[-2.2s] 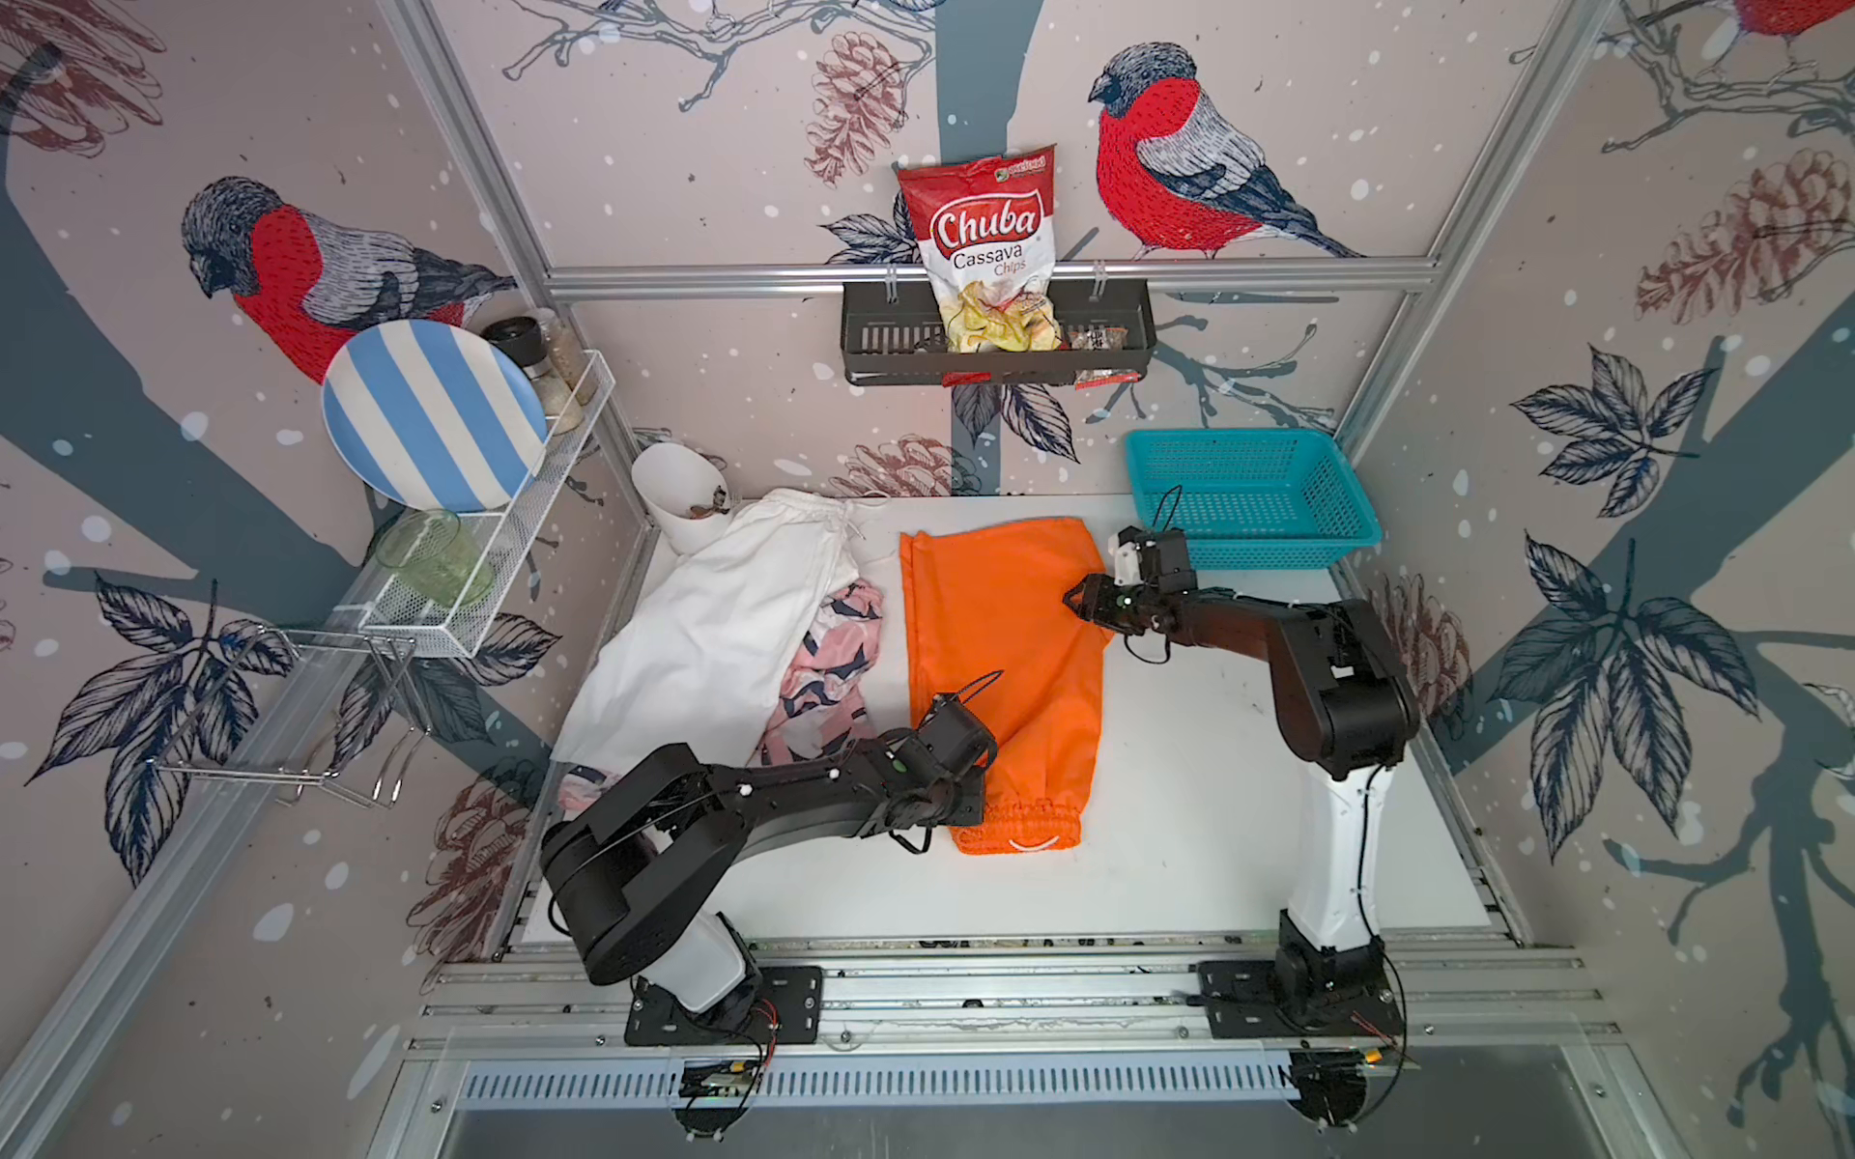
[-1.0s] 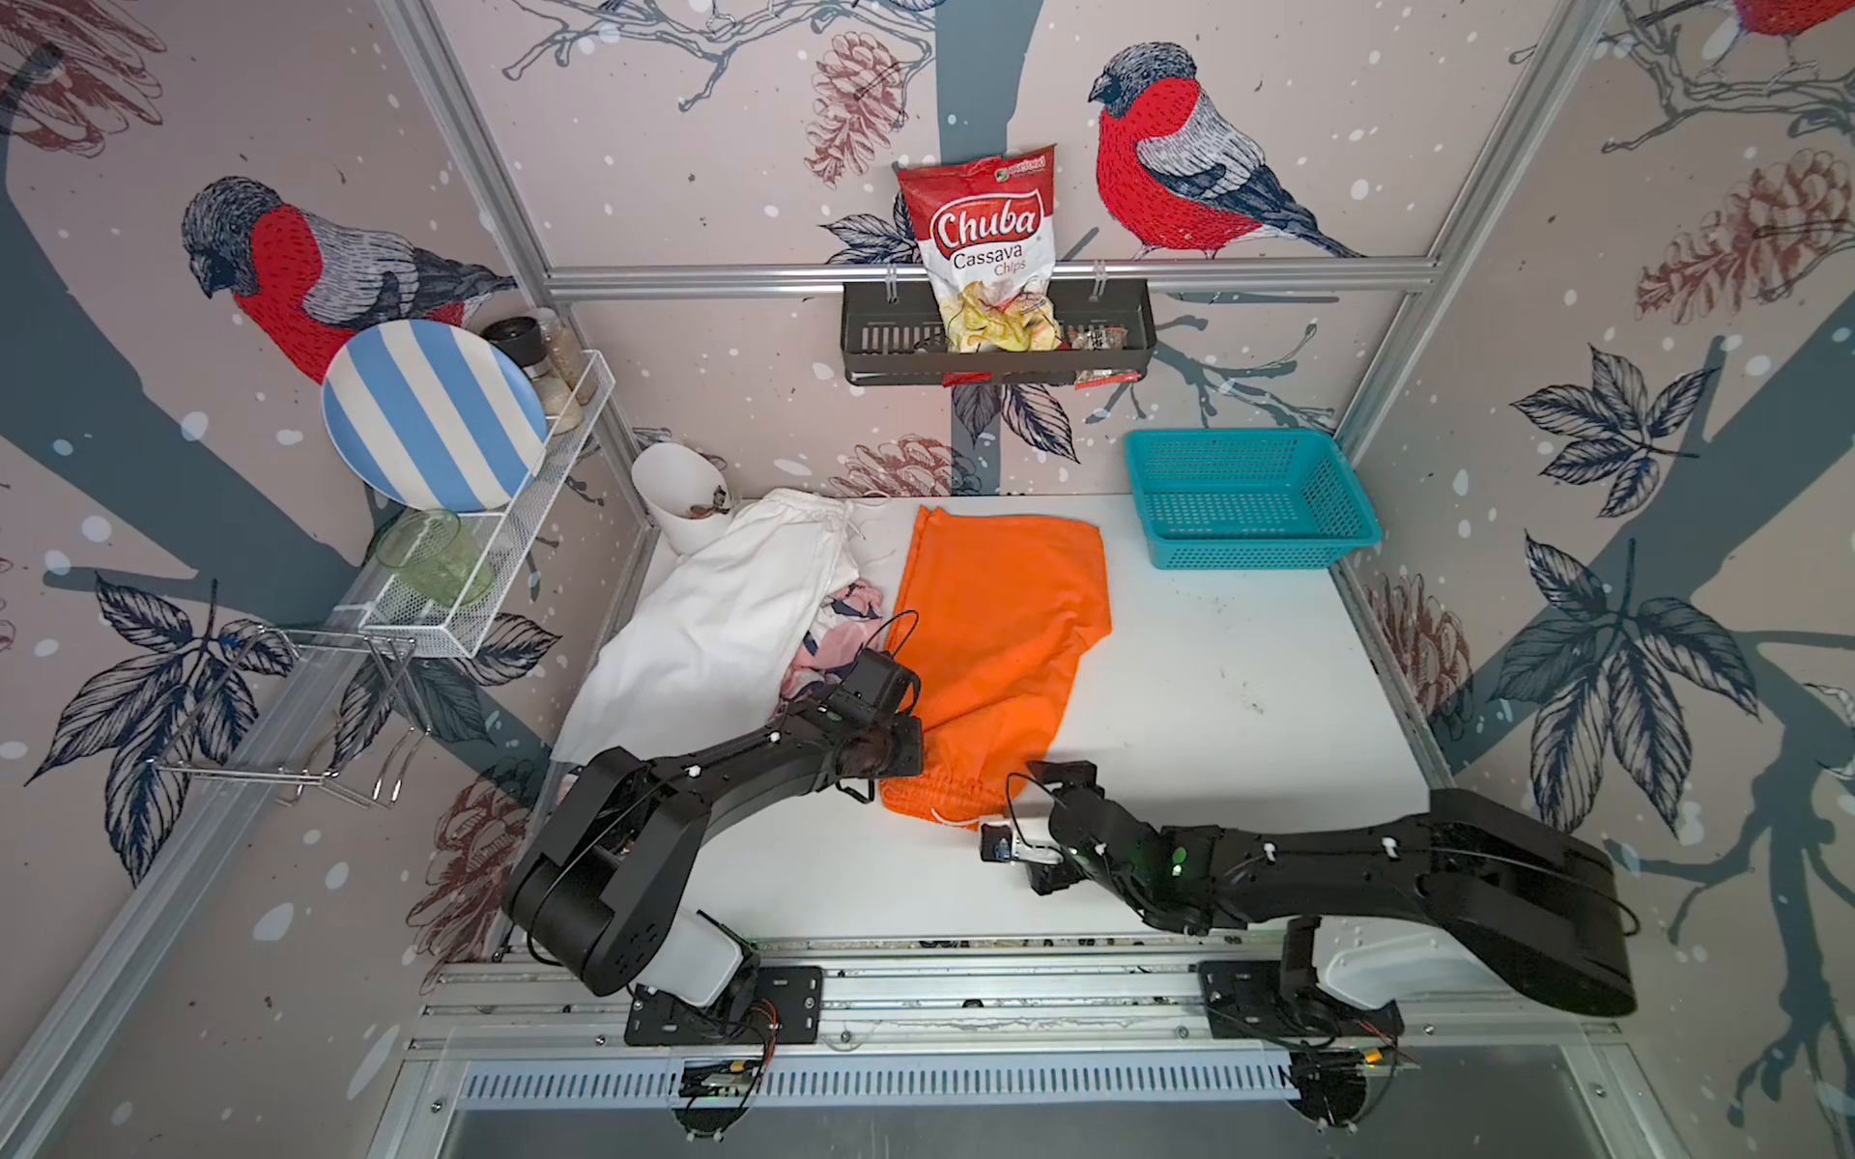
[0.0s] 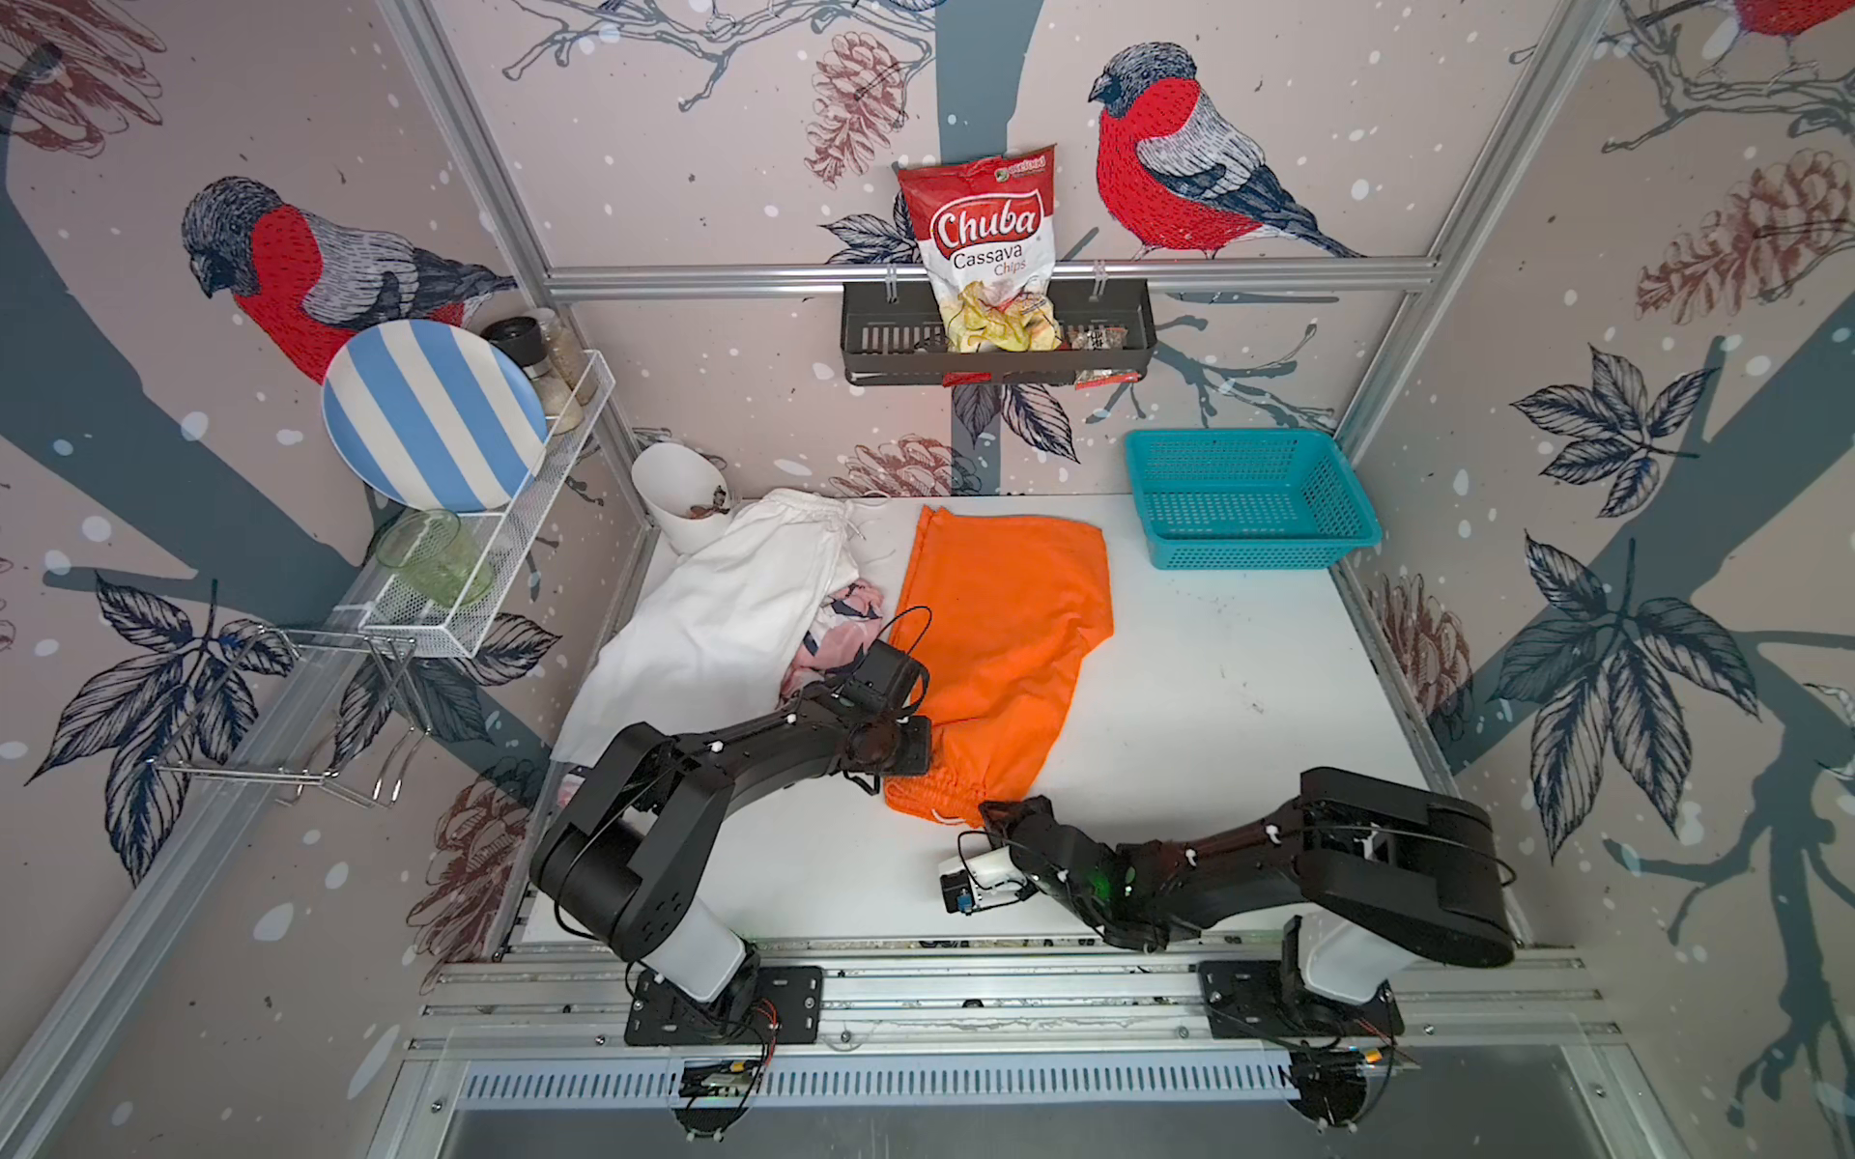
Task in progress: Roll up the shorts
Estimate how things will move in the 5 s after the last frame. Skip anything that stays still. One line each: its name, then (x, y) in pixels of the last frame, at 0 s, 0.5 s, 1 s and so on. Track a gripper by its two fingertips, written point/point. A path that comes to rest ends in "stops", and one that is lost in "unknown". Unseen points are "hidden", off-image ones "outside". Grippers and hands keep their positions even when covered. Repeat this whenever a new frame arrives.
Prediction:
orange shorts: (997, 652) (1003, 664) (1006, 656) (1009, 649) (1012, 649) (1014, 646) (1014, 646) (1017, 653) (1022, 660) (1033, 656) (1044, 653)
robot's left gripper: (906, 754)/(929, 754) (911, 777)/(921, 777) (893, 710)/(924, 707) (888, 744)/(926, 738) (905, 738)/(929, 736) (910, 737)/(932, 736) (909, 733)/(933, 732) (891, 735)/(931, 729) (907, 777)/(949, 759) (925, 758)/(947, 748) (933, 753)/(955, 744)
robot's right gripper: (984, 818)/(982, 808) (981, 825)/(981, 822) (995, 790)/(996, 788) (1001, 776)/(1003, 777) (997, 773)/(1005, 774) (977, 735)/(1009, 716) (954, 751)/(976, 735) (973, 749)/(975, 749) (959, 772)/(960, 772) (961, 761)/(989, 741) (971, 844)/(989, 777)

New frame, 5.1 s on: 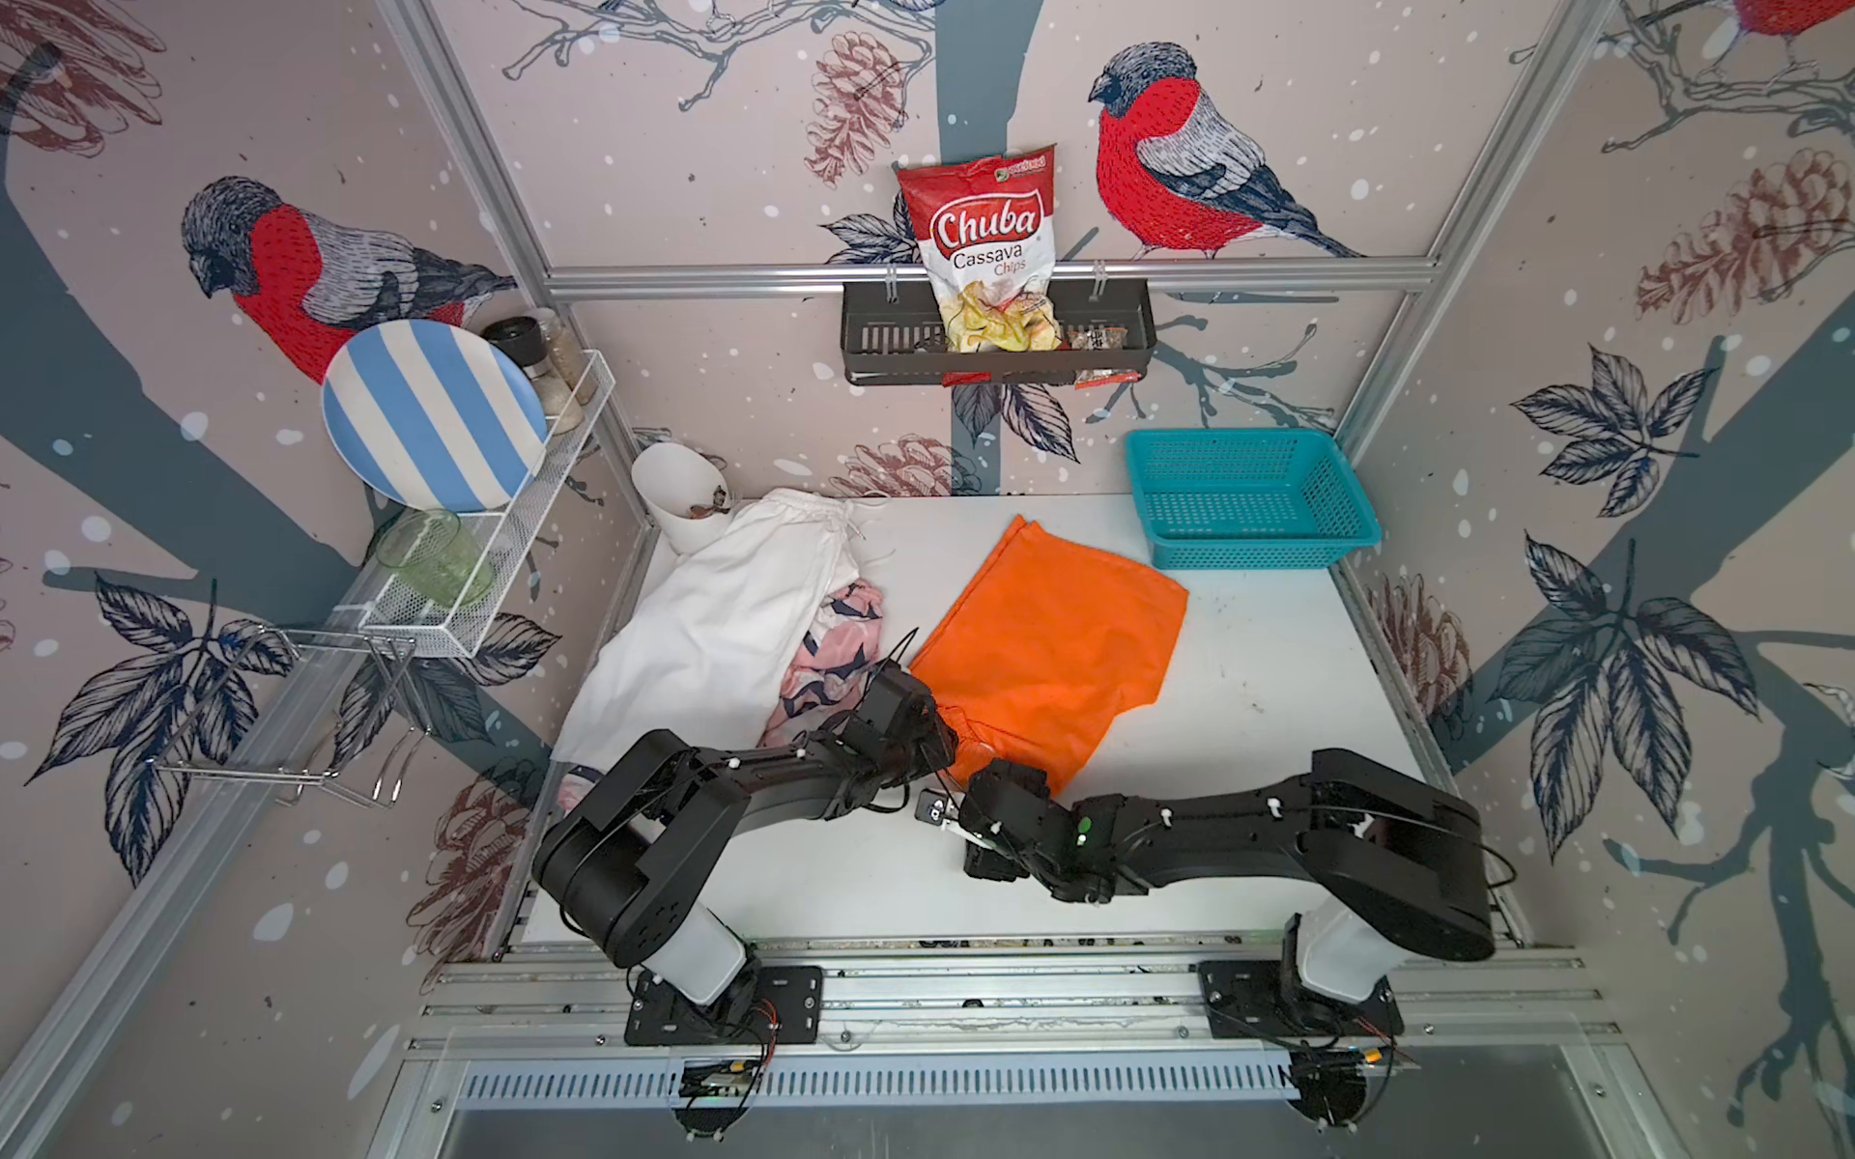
orange shorts: (1046, 652) (1050, 655) (1068, 673) (1075, 688) (1086, 692) (1097, 696) (1100, 699) (1082, 705) (1038, 721) stops
robot's left gripper: (933, 753)/(955, 744) (930, 750)/(955, 740) (906, 735)/(933, 724) (862, 728)/(900, 715) (924, 744)/(971, 731) (950, 728)/(955, 726) (948, 730)/(951, 729) (917, 738)/(922, 737) (857, 755)/(896, 741) (896, 744)/(923, 735) (905, 747)/(926, 740)
robot's right gripper: (973, 836)/(989, 772) (989, 785)/(991, 780) (976, 812)/(978, 808) (1008, 796)/(1010, 795) (1011, 791)/(1013, 791) (993, 788)/(1017, 777) (963, 804)/(1007, 759) (971, 786)/(971, 785) (950, 810)/(953, 808) (961, 801)/(964, 802) (976, 799)/(995, 799)

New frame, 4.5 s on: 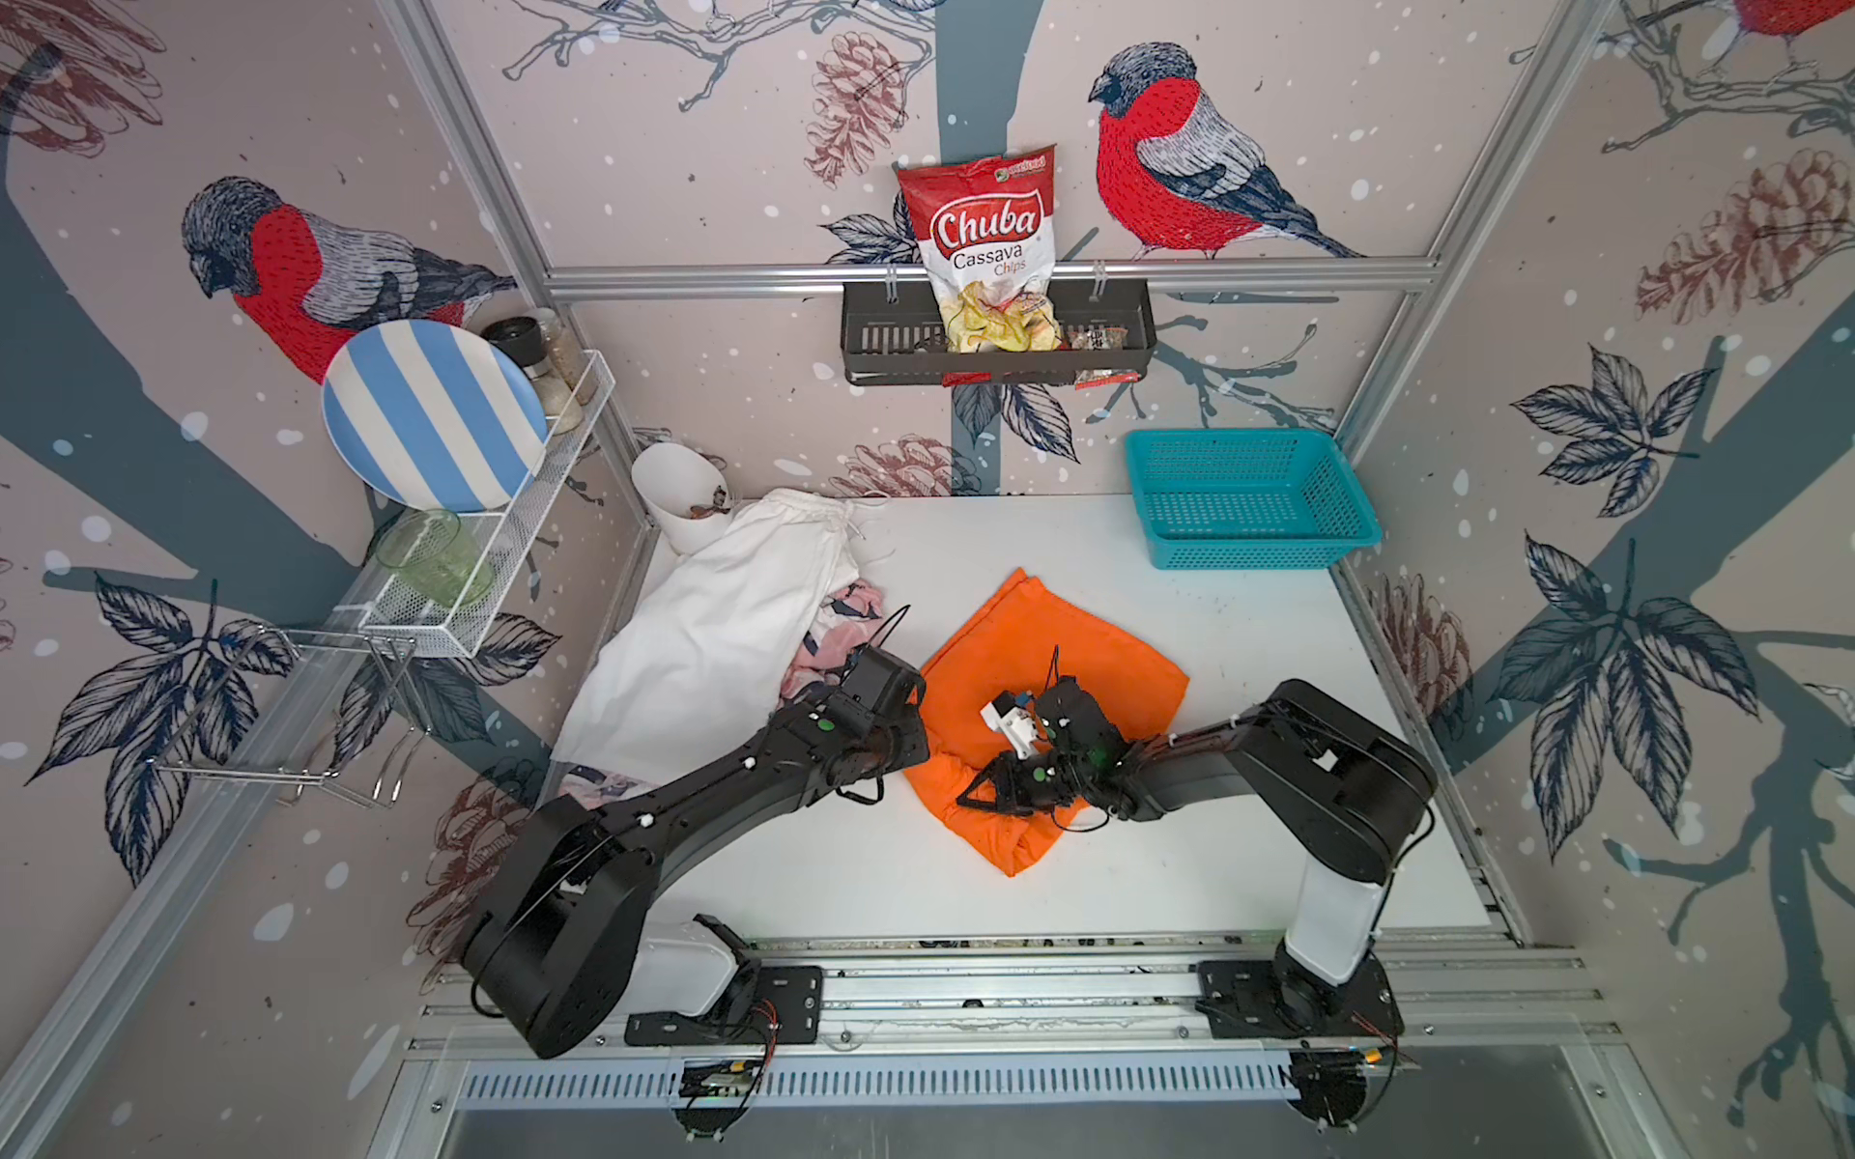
robot's left gripper: (896, 744)/(923, 735) (905, 747)/(926, 740) (913, 738)/(933, 732) (912, 739)/(934, 733) (908, 744)/(930, 738) (880, 753)/(916, 743) (875, 754)/(920, 743) (932, 740)/(951, 737) (941, 733)/(958, 731) stops
robot's right gripper: (961, 801)/(964, 802) (976, 799)/(995, 799) (1007, 820)/(1030, 816) (954, 807)/(1019, 762) (955, 834)/(1003, 783) (975, 829)/(985, 819) (980, 825)/(986, 823) (996, 820)/(999, 820) (998, 800)/(1026, 798) (1034, 842)/(1056, 837) (1006, 795)/(1051, 777)

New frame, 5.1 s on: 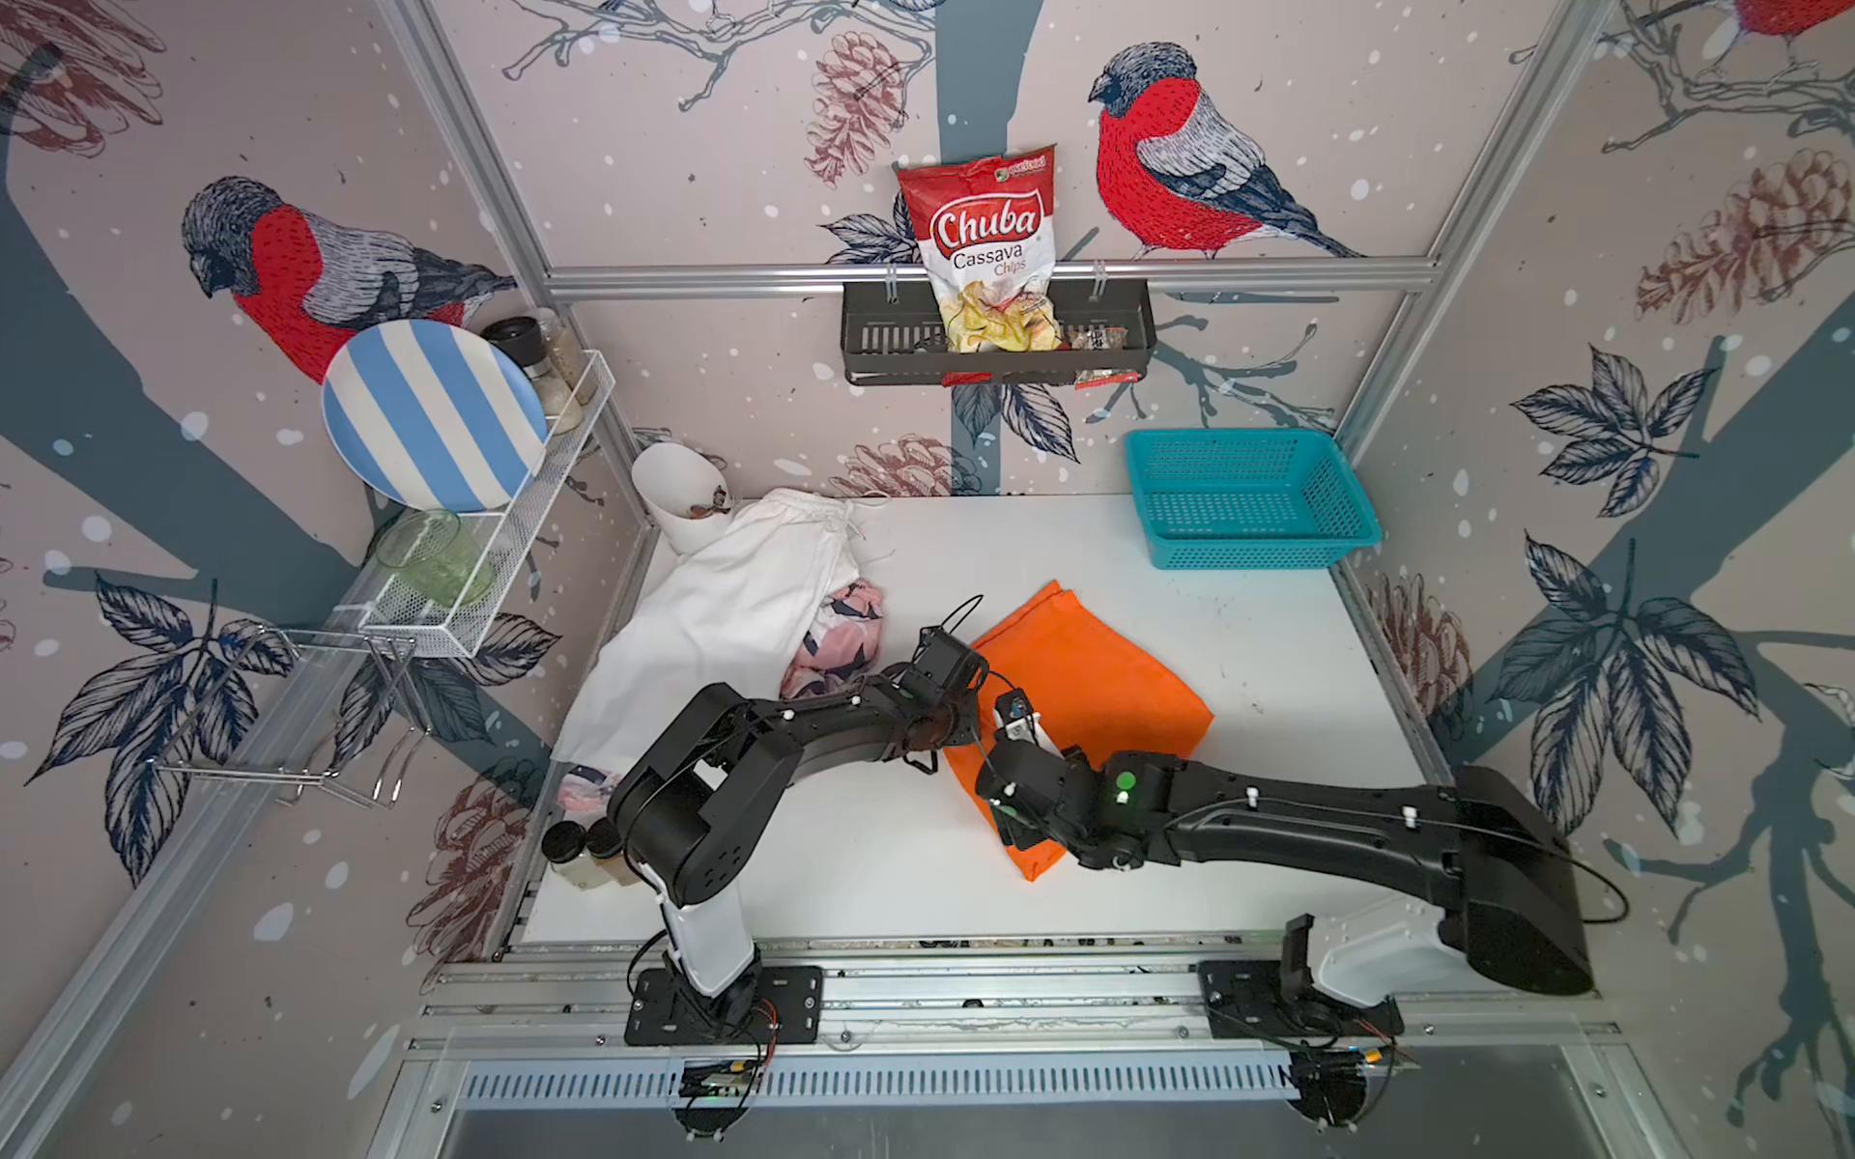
orange shorts: (1070, 724) (1072, 719) (1064, 724) (1020, 753) (1005, 760) (1011, 749) (1031, 747) (1052, 753) (1052, 751) (1049, 739) (1048, 722)
robot's left gripper: (949, 725)/(966, 723) (949, 726)/(966, 724) (927, 737)/(959, 734) (861, 729)/(907, 719) (887, 750)/(933, 741) (900, 817)/(919, 814) (956, 794)/(971, 792) (956, 790)/(972, 788) (942, 723)/(992, 721) (896, 729)/(939, 728) (899, 729)/(942, 728)
robot's right gripper: (994, 794)/(1046, 769) (968, 830)/(1021, 782) (990, 816)/(1003, 804) (948, 817)/(957, 812) (967, 829)/(975, 827) (983, 795)/(991, 795) (972, 787)/(978, 787) (989, 822)/(994, 825) (988, 813)/(996, 815) (987, 800)/(1015, 797) (976, 798)/(1038, 768)

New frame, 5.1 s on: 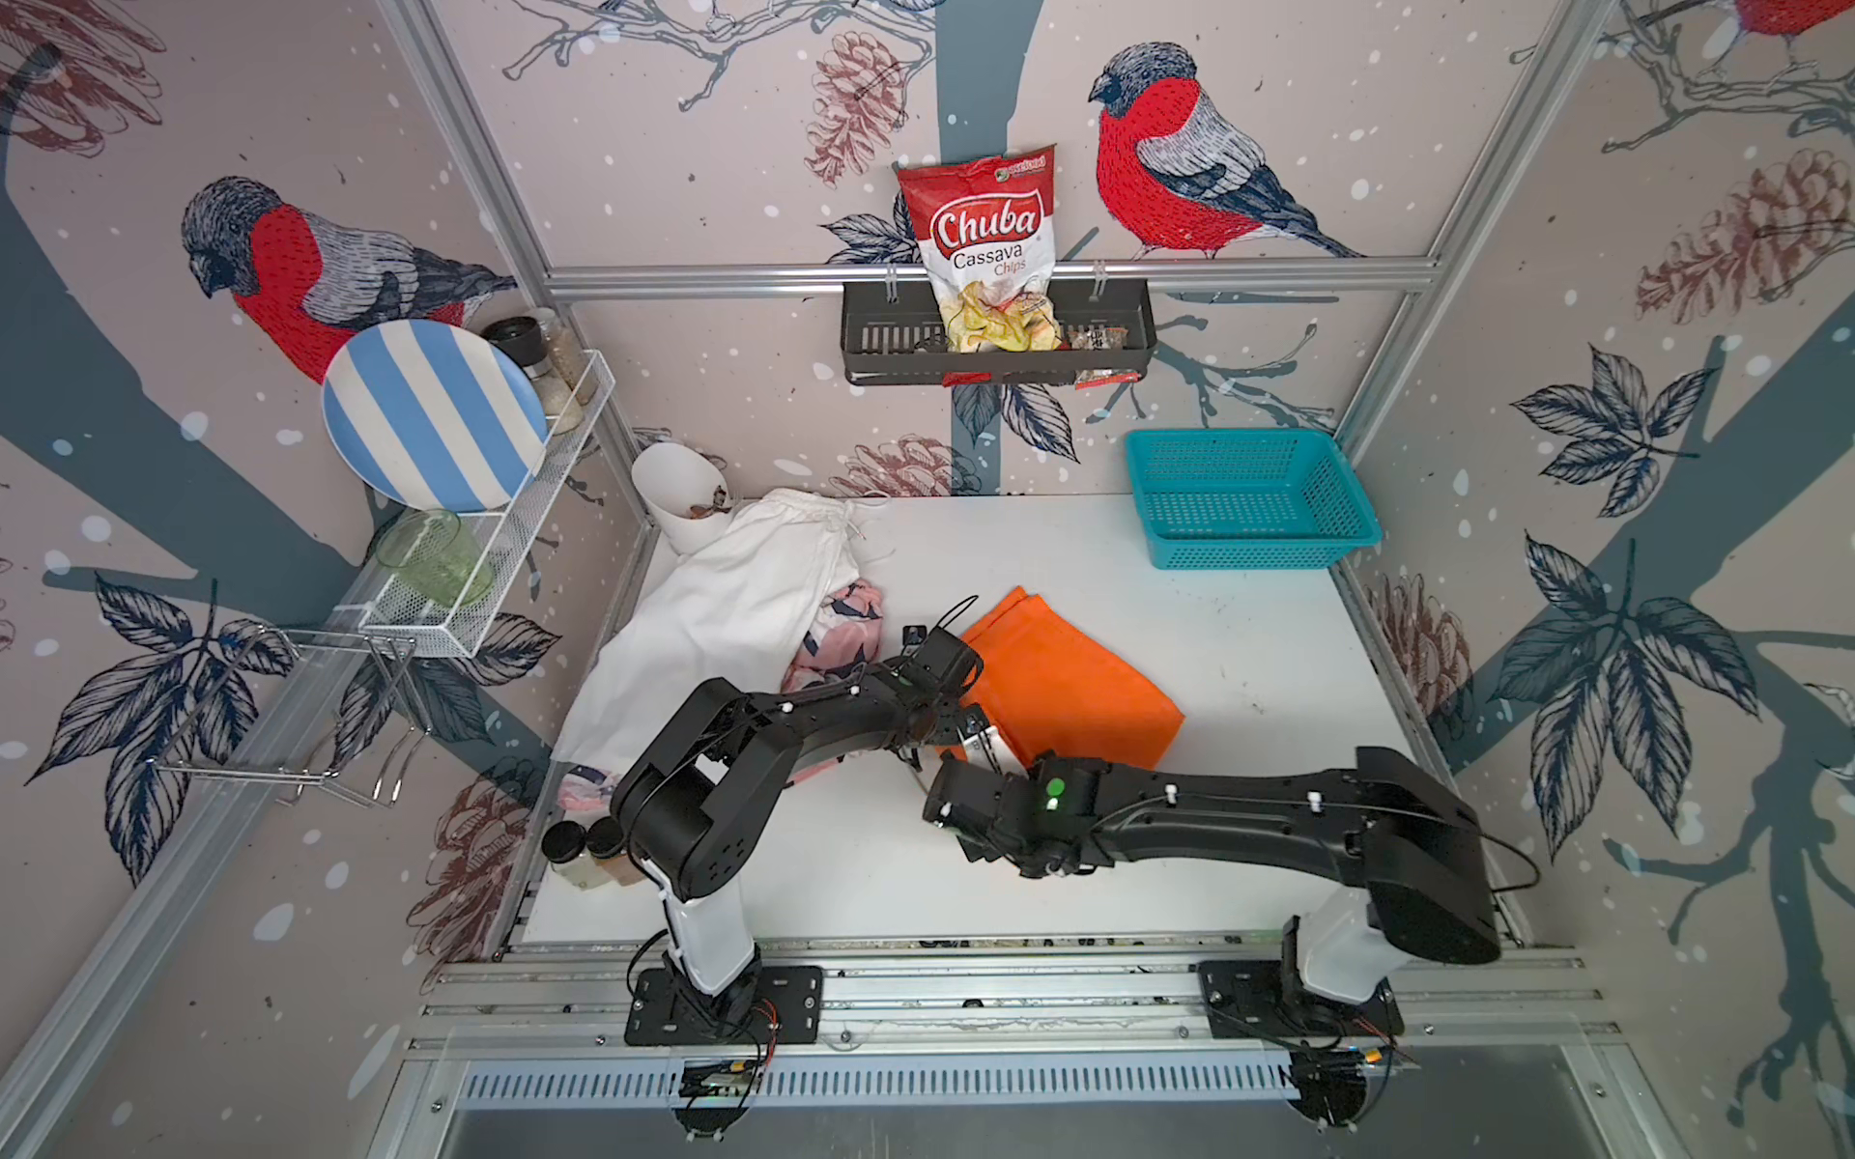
orange shorts: (1049, 721) (1053, 711) (1043, 706) (995, 739) (1002, 740) (1024, 743) (1029, 736) (1032, 733) (1016, 749) (1000, 774) (1010, 769)
robot's left gripper: (900, 728)/(943, 727) (903, 723)/(945, 722) (900, 716)/(943, 716) (852, 714)/(902, 706) (882, 738)/(927, 730) (917, 726)/(944, 722) (916, 723)/(945, 720) (916, 721)/(946, 718) (887, 724)/(929, 720) (861, 725)/(912, 719) (896, 734)/(933, 732)
robot's right gripper: (968, 810)/(1031, 774) (993, 823)/(1036, 787) (1030, 809)/(1042, 800) (968, 842)/(975, 840) (983, 826)/(987, 827) (995, 816)/(1011, 823) (970, 773)/(1030, 754) (976, 842)/(1023, 795) (981, 842)/(995, 830) (958, 855)/(968, 853) (973, 851)/(993, 850)

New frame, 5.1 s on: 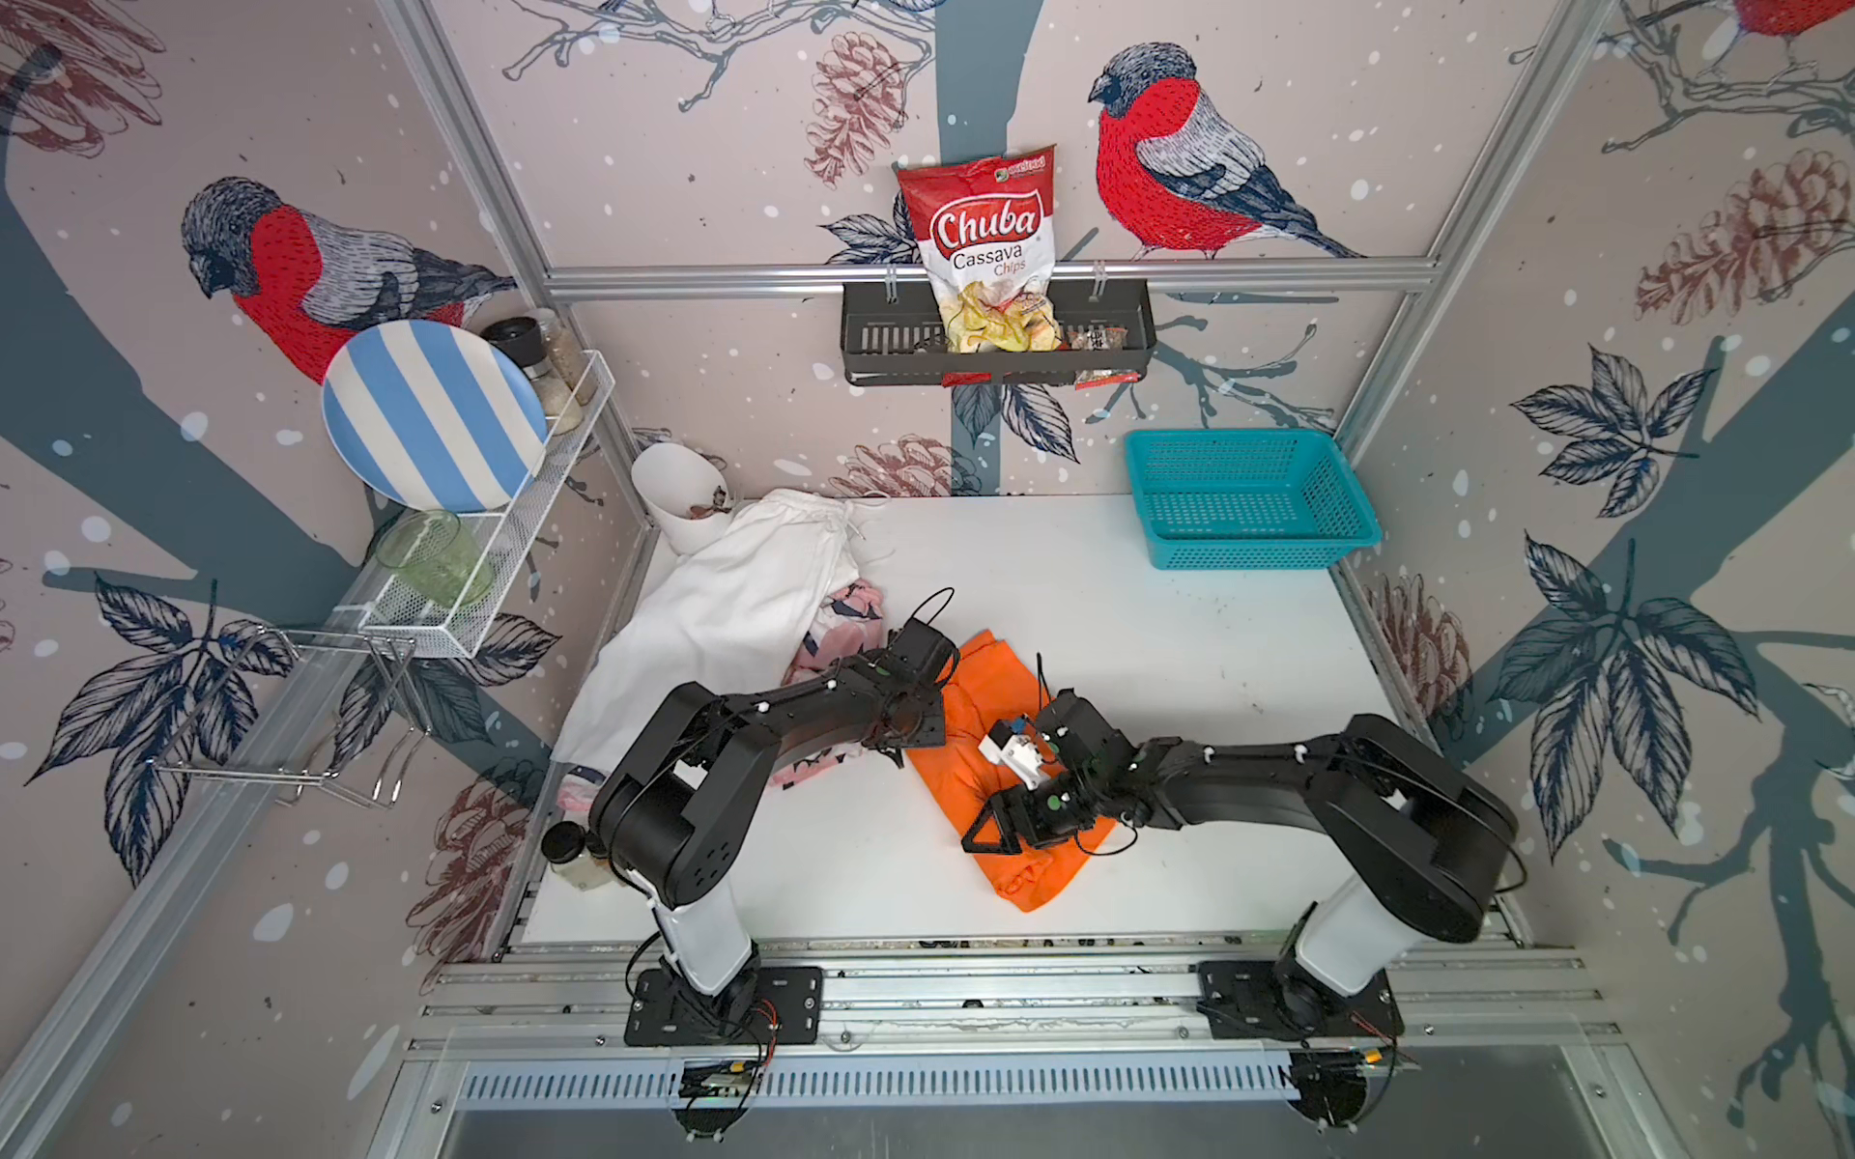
robot's left gripper: (896, 731)/(934, 729) (896, 727)/(936, 725) (896, 727)/(937, 725) (867, 724)/(916, 718) (910, 712)/(952, 709) (906, 704)/(917, 703) (909, 700)/(919, 700) (912, 697)/(923, 696) (890, 698)/(930, 697) (868, 707)/(918, 702) (896, 749)/(941, 745)
robot's right gripper: (968, 845)/(999, 838) (960, 817)/(1020, 778) (991, 818)/(1007, 803) (974, 849)/(984, 844) (1011, 831)/(1016, 833) (1014, 831)/(1024, 833) (991, 777)/(1042, 756) (991, 837)/(1029, 793) (1021, 827)/(1038, 814) (979, 850)/(991, 847) (982, 835)/(1003, 837)

